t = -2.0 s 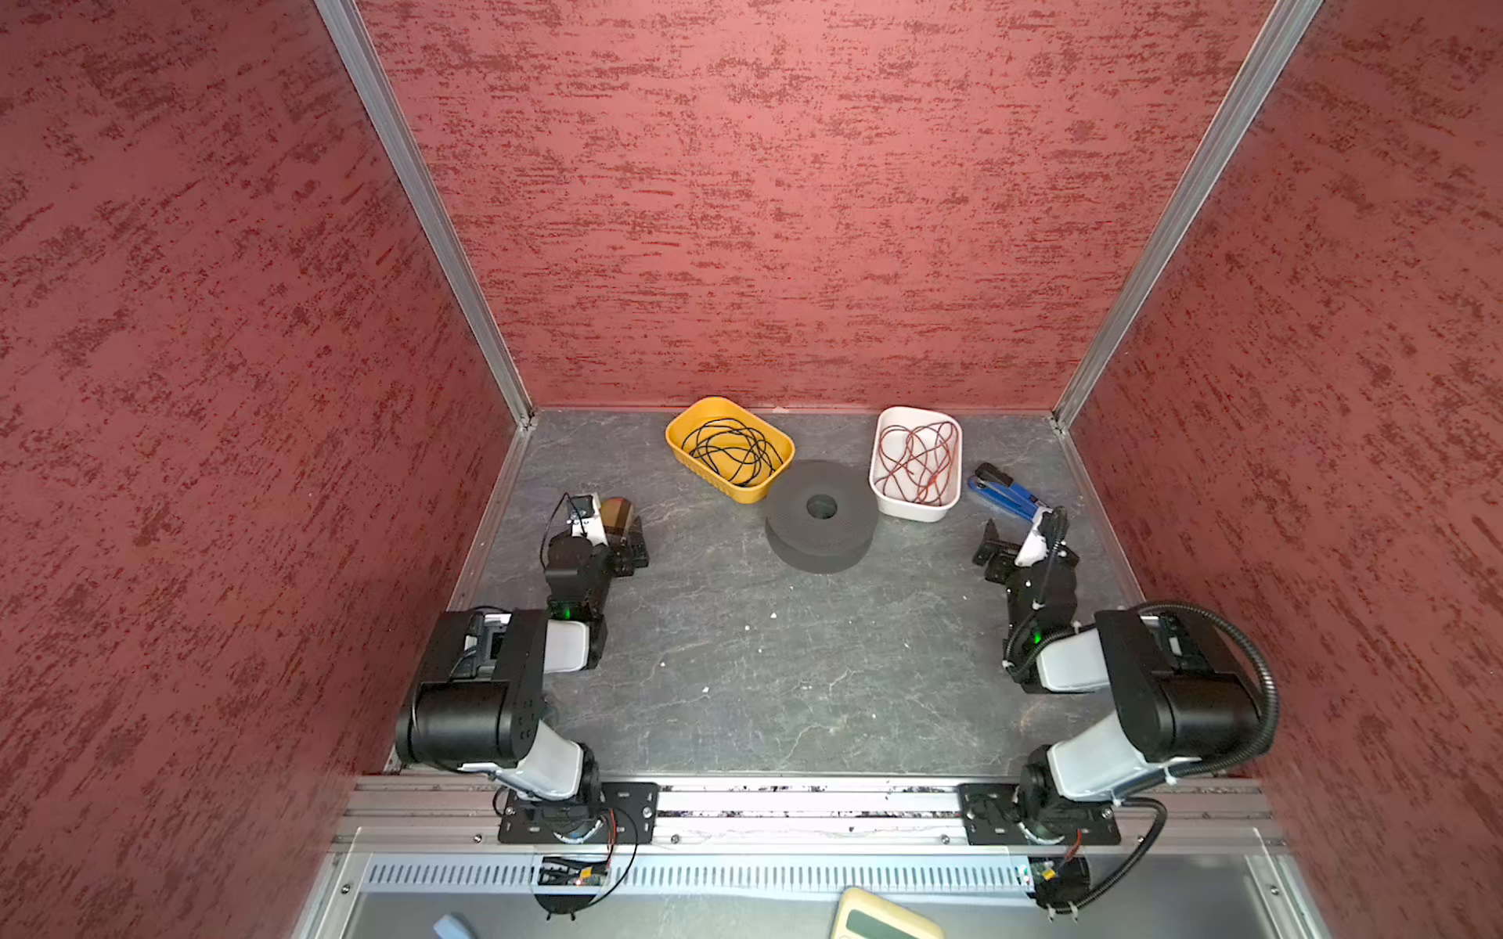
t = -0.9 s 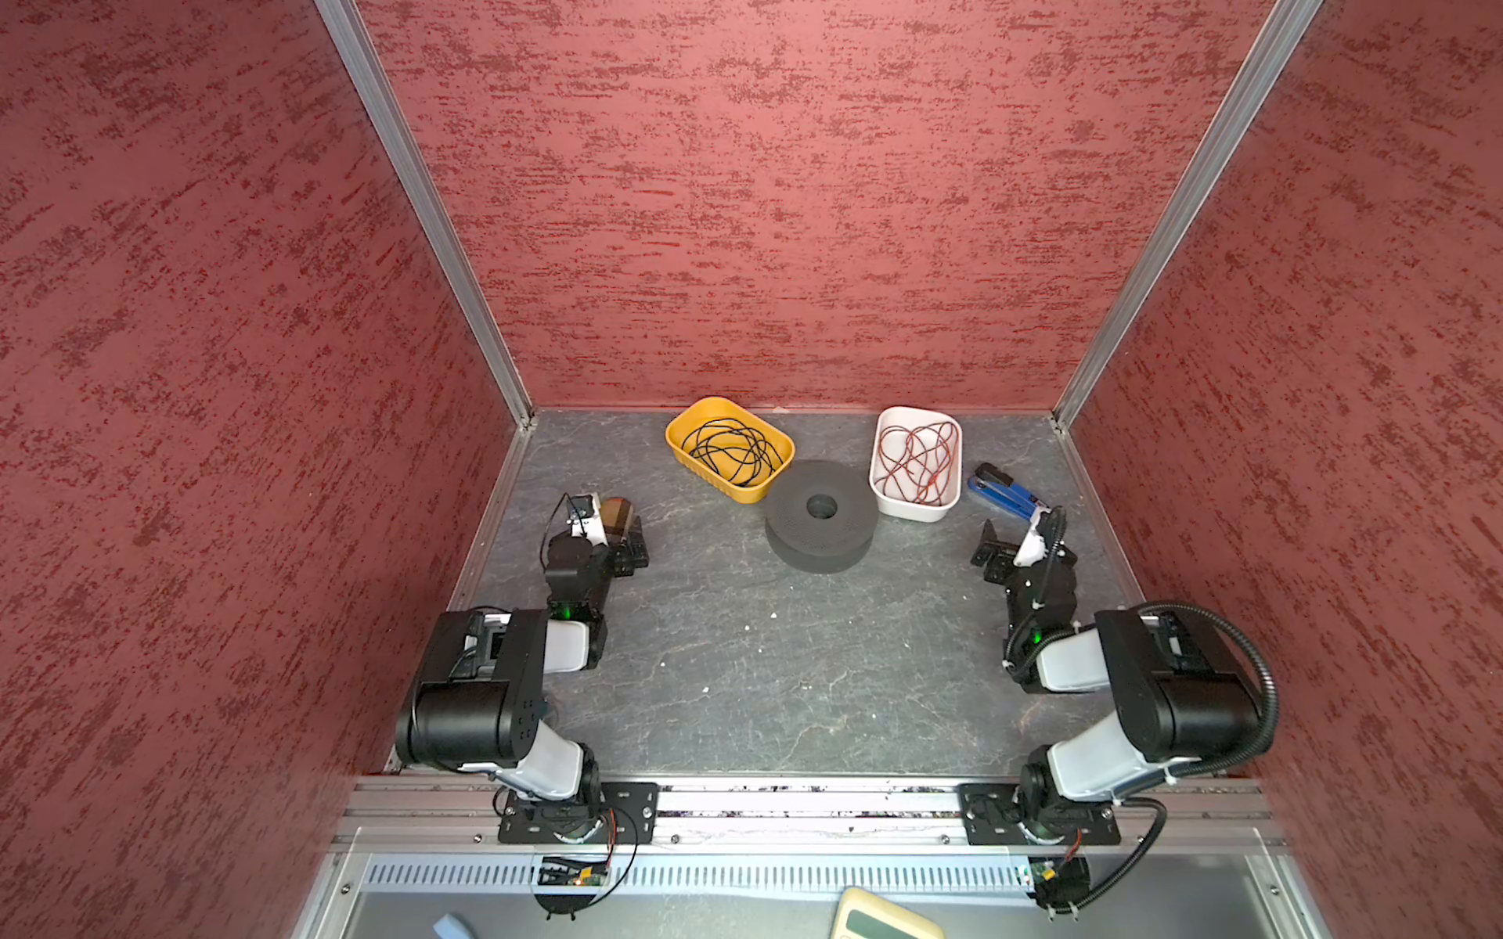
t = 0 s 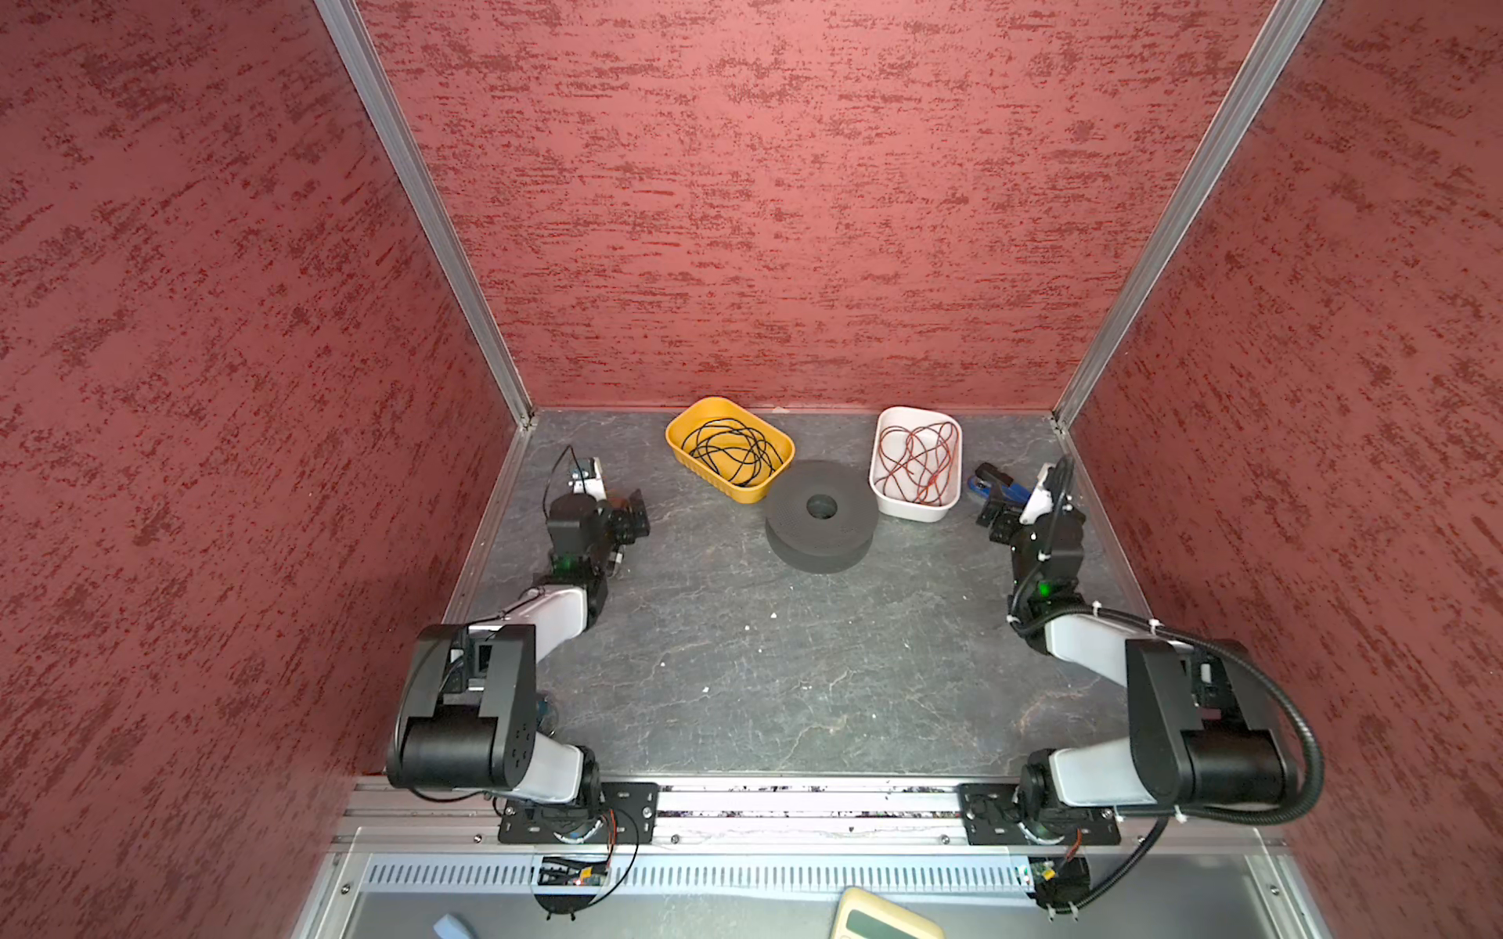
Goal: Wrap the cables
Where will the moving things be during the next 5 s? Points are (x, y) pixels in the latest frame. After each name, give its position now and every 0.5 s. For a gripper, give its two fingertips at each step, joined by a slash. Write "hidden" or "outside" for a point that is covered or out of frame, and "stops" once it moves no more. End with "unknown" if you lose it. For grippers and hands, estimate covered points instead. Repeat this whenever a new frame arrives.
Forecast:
robot's left gripper: (585, 499)/(639, 493) (632, 463)/(681, 453) (689, 430)/(734, 418) (705, 451)/(747, 439) (726, 456)/(768, 452) (724, 460)/(764, 459) (732, 466)/(767, 467) (746, 469)/(754, 469) (747, 469)/(749, 469) (747, 437)/(749, 437) (749, 418)/(751, 418)
robot's right gripper: (995, 484)/(1054, 498) (964, 431)/(1019, 447) (911, 430)/(964, 440) (892, 443)/(944, 450) (882, 452)/(932, 458) (874, 463)/(924, 467) (864, 457)/(915, 460) (861, 458)/(912, 460) (863, 459)/(914, 460) (867, 463)/(916, 464) (858, 462)/(901, 464)

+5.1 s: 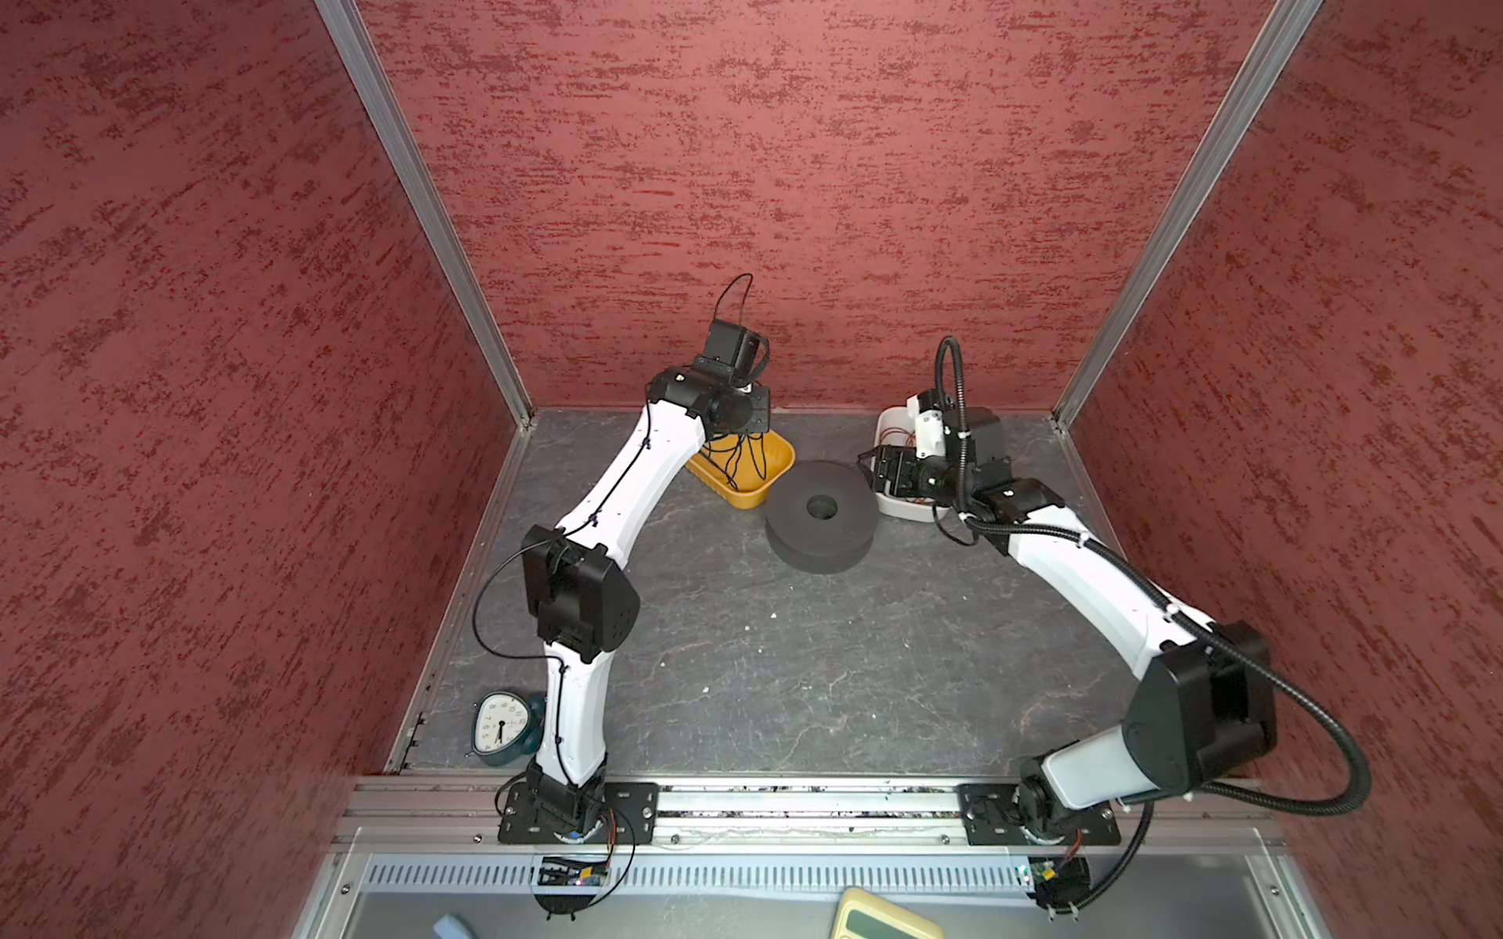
black cable: (733, 451) (712, 474) (690, 545) (712, 554) (716, 554) (715, 561) (710, 566) (716, 567) (732, 570) (741, 555) (744, 546)
robot's left gripper: (749, 414)/(751, 414) (721, 436)/(724, 436) (711, 485)/(714, 485) (731, 510)/(733, 509) (738, 515)/(740, 514) (737, 523)/(739, 521) (723, 527)/(726, 525) (698, 533)/(710, 523) (678, 532)/(692, 520) (713, 554)/(737, 538) (733, 562)/(761, 547)
robot's right gripper: (857, 461)/(900, 462) (816, 477)/(858, 473) (784, 540)/(826, 528) (781, 563)/(819, 539) (763, 572)/(788, 550) (758, 560)/(767, 553) (763, 557)/(764, 556) (781, 531)/(782, 530) (812, 500)/(812, 500) (827, 455)/(828, 455) (851, 438)/(852, 437)

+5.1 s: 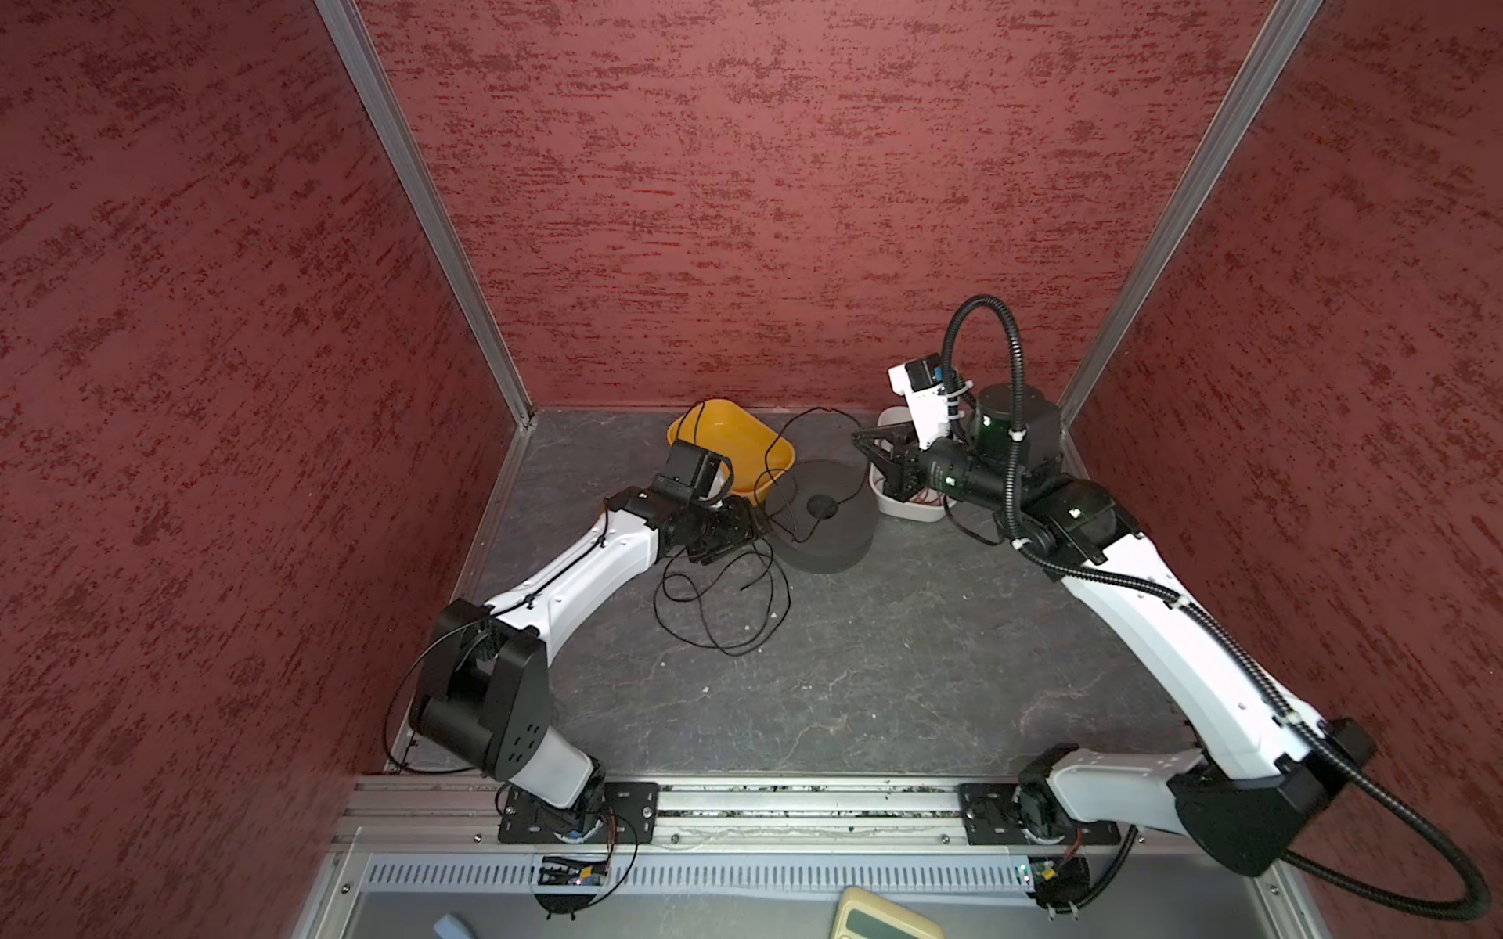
black cable: (744, 545) (743, 546) (740, 542) (719, 550) (698, 559) stops
robot's left gripper: (738, 546)/(767, 532) (767, 478)/(797, 467) (755, 467)/(757, 466) (624, 438)/(626, 437) (530, 474)/(532, 472) (543, 495)/(545, 494) (564, 503)/(566, 501) (570, 497)/(572, 496) (580, 498)/(582, 496) stops
robot's right gripper: (854, 438)/(855, 437) (846, 446)/(847, 445) (845, 450)/(846, 449) (820, 472)/(854, 461) (835, 514)/(871, 522) (839, 530)/(864, 549) (838, 516)/(854, 538) (863, 519)/(879, 543) (853, 508)/(858, 525) (848, 505)/(850, 516) (843, 507)/(844, 514)

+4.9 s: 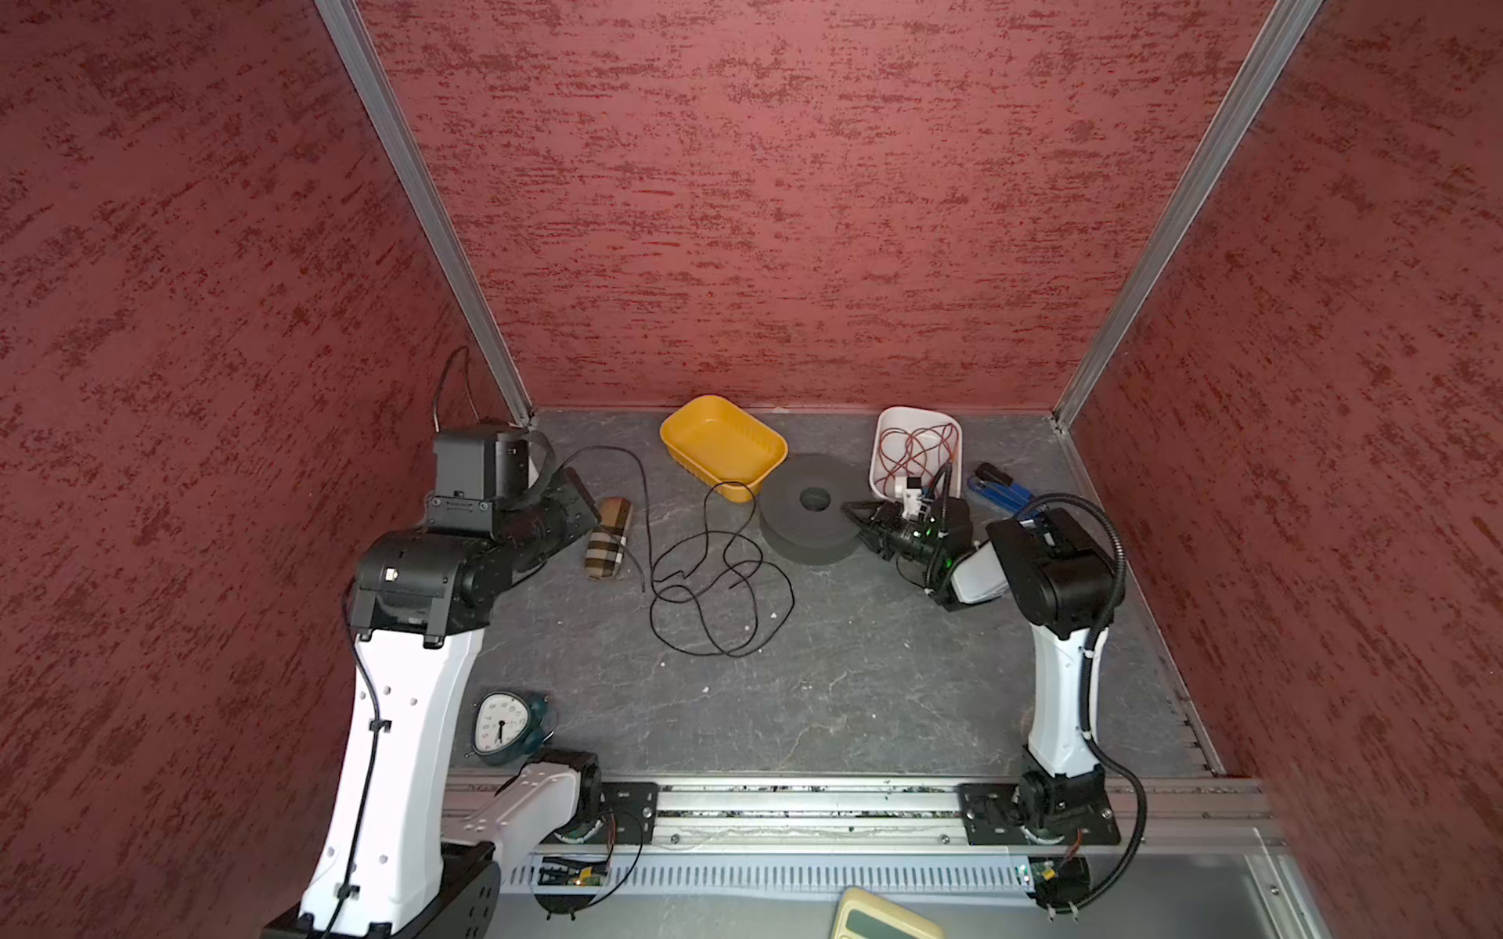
black cable: (702, 563) (702, 563) (706, 563) (711, 563) (712, 563) (712, 564) (714, 566) (717, 568) (721, 570) (730, 572) (740, 575)
dark grey spool: (813, 507) (816, 499) (836, 481) (829, 477) (825, 479) (822, 479) (822, 479) (822, 479) (824, 485) (825, 498) (827, 509)
robot's left gripper: (585, 502)/(587, 501) (590, 500)/(592, 499) (599, 501)/(601, 500) (628, 503)/(629, 502) (623, 506)/(626, 505) (625, 507)/(627, 506) (636, 511)/(638, 510) (655, 514)/(657, 513) (701, 510)/(703, 509) (751, 506)/(753, 505) (784, 512)/(786, 512)
robot's right gripper: (844, 506)/(845, 515) (843, 496)/(844, 497) (859, 474)/(859, 475) (830, 472)/(832, 472) (812, 479)/(813, 479) (811, 478)/(812, 477) (803, 474)/(813, 474) (787, 460)/(816, 458) (792, 466)/(839, 459) (839, 492)/(880, 492) (841, 516)/(863, 519)

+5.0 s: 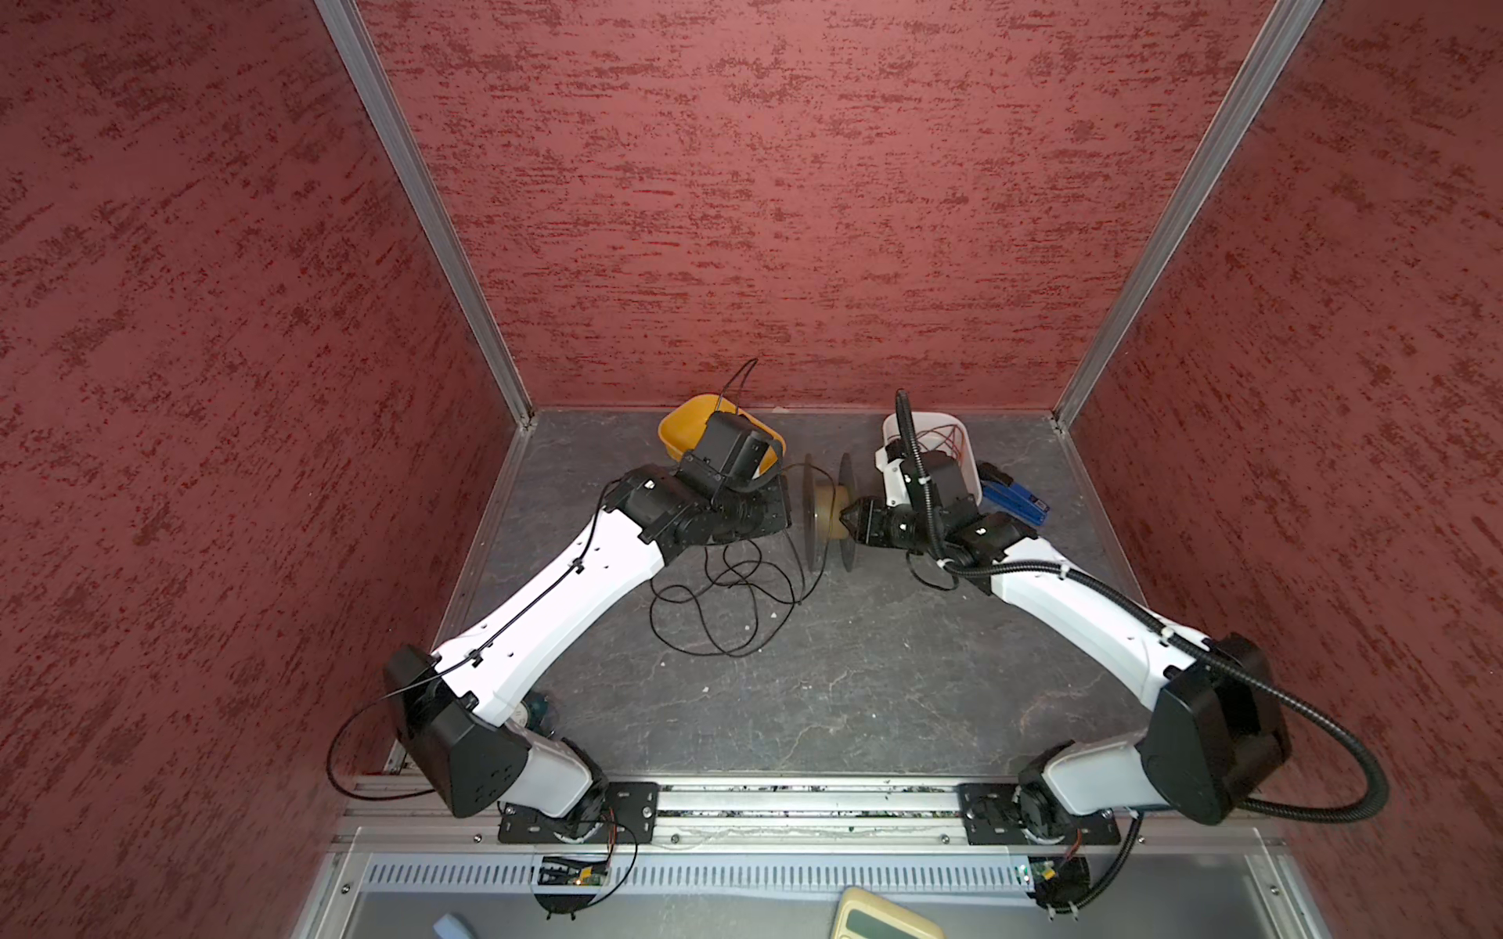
dark grey spool: (827, 509) (826, 501) (824, 477) (832, 463) (832, 468) (828, 472) (823, 474) stops
robot's left gripper: (784, 512)/(786, 512) (775, 515)/(777, 514) (746, 507)/(748, 506) (744, 508)/(746, 508) (740, 512)/(742, 511) (738, 520)/(741, 519) (739, 522)/(741, 521) (741, 523)/(742, 522) (738, 518)/(740, 518) (738, 495)/(739, 494) (734, 463)/(735, 463)
robot's right gripper: (841, 516)/(863, 519) (848, 517)/(853, 518) (853, 470)/(855, 470) (862, 461)/(864, 462) (859, 458)/(863, 461) (842, 446)/(861, 456) (832, 454)/(854, 467) (825, 448)/(851, 465) (816, 428)/(859, 448) (804, 466)/(849, 464) (804, 493)/(839, 477)

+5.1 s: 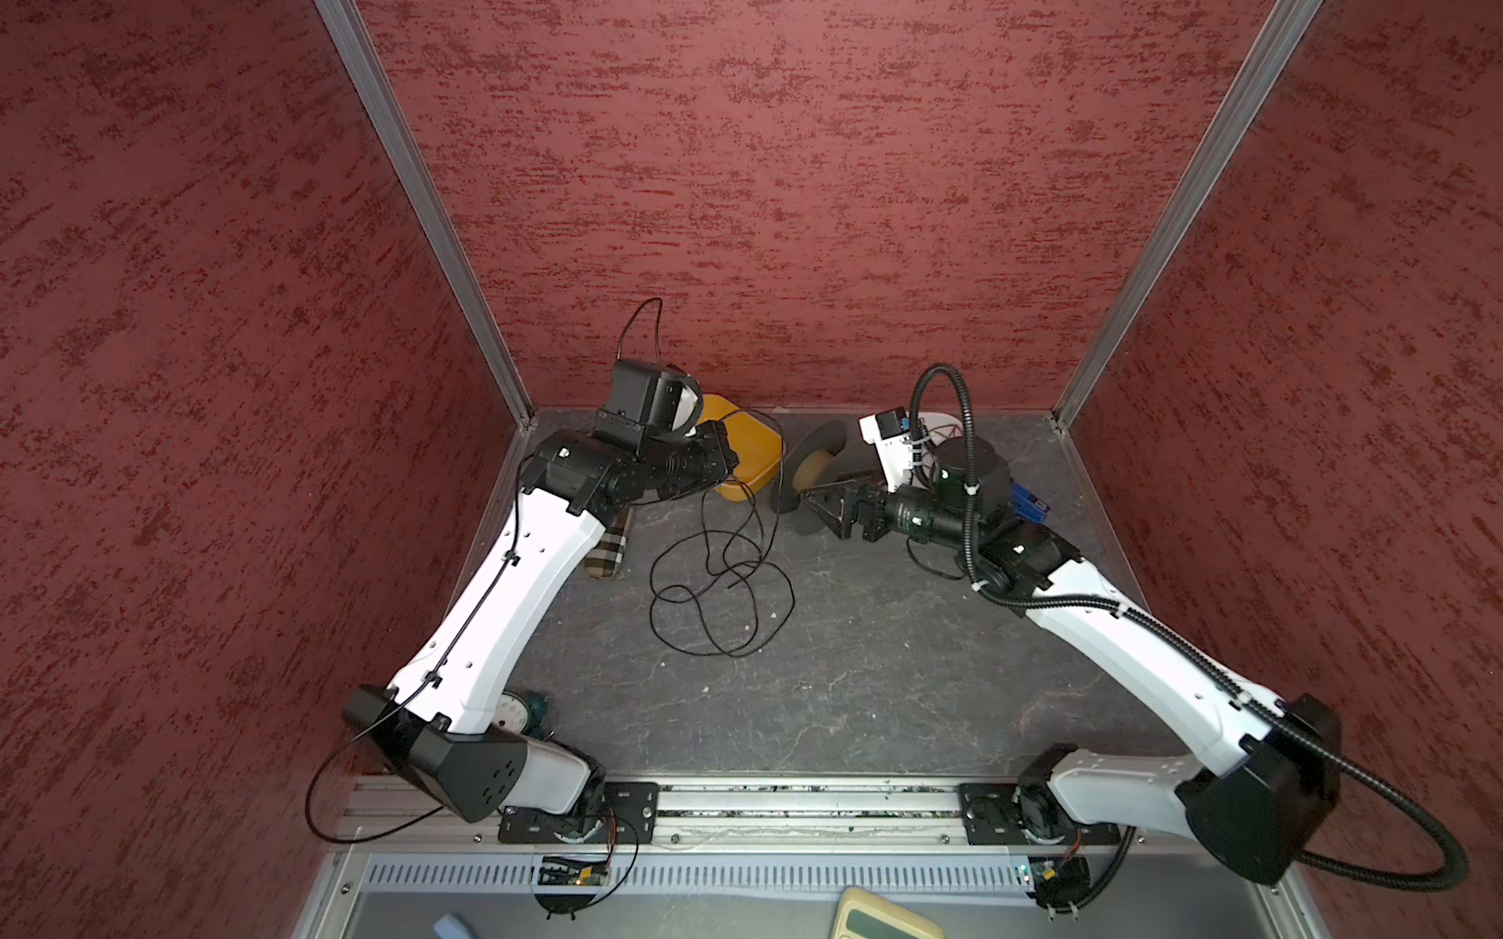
black cable: (726, 556) (726, 557) (727, 560) (735, 567) (745, 573) stops
dark grey spool: (813, 477) (803, 483) (792, 490) (784, 497) (781, 505) (782, 508) (785, 506) (790, 501) (798, 494) (808, 486) (820, 479)
robot's left gripper: (735, 461)/(737, 461) (741, 461)/(742, 460) (733, 463)/(735, 462) (729, 482)/(730, 481) (742, 462)/(744, 462) (755, 458)/(757, 458) (735, 472)/(753, 476) (725, 482)/(749, 485) (736, 482)/(763, 485) (762, 467)/(795, 475) (788, 451)/(811, 458)
robot's right gripper: (802, 495)/(836, 480) (760, 516)/(787, 505) (769, 508)/(770, 508) (814, 498)/(815, 498) (841, 510)/(842, 510) (846, 530)/(847, 530) (851, 531)/(852, 531) (850, 525)/(851, 525) (859, 523)/(860, 524) (866, 500)/(867, 500) (868, 497)/(869, 497)

